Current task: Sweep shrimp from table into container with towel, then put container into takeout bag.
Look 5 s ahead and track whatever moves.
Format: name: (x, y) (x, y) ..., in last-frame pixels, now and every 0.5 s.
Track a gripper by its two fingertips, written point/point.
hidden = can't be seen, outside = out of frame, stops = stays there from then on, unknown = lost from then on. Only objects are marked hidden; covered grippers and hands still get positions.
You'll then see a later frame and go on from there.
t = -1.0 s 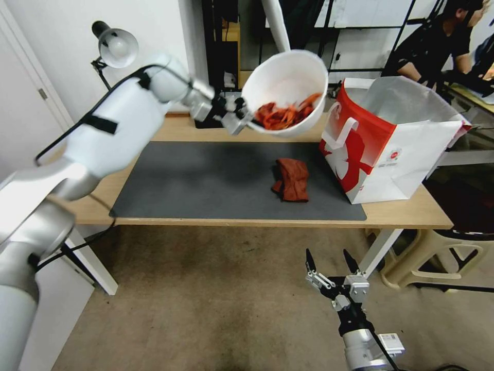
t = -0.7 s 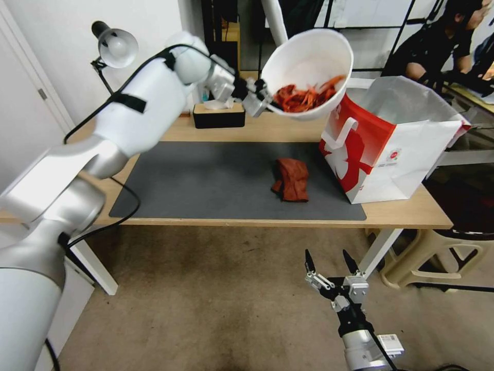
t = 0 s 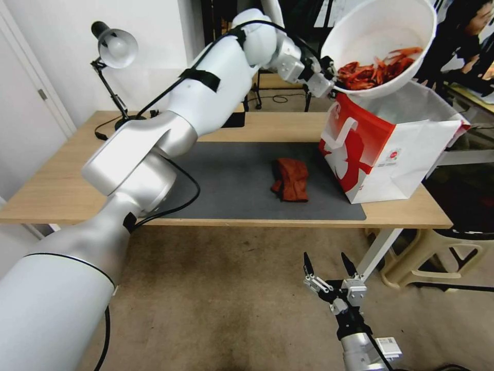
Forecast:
white container with shrimp: (377, 46) (372, 51) (382, 53) (393, 52) (399, 63) (398, 84) hidden hidden hidden hidden hidden
robot's left gripper: (344, 90)/(344, 90) (339, 97)/(339, 97) (349, 94)/(349, 94) (351, 94)/(350, 94) (356, 102)/(356, 103) (354, 104)/(348, 109) (367, 90)/(343, 111) (370, 42)/(364, 86) (380, 75)/(406, 104) (335, 89)/(371, 102) (306, 96)/(346, 99)

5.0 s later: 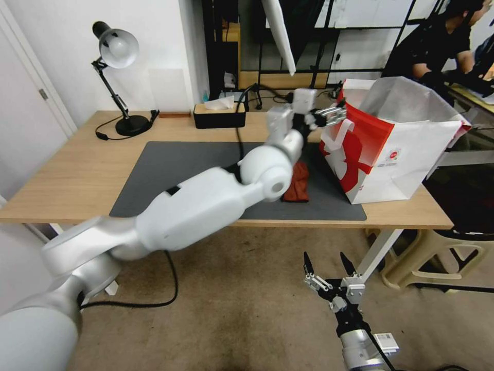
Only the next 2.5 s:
robot's left gripper: (306, 96)/(346, 99) (260, 135)/(295, 141) (204, 166)/(238, 173) (169, 206)/(205, 211) (152, 232)/(190, 235) (151, 233)/(189, 237)
robot's right gripper: (341, 254)/(306, 254) (344, 252)/(309, 252) (348, 247)/(312, 247) (356, 241)/(319, 241) (360, 235)/(324, 235) (360, 236)/(324, 236)

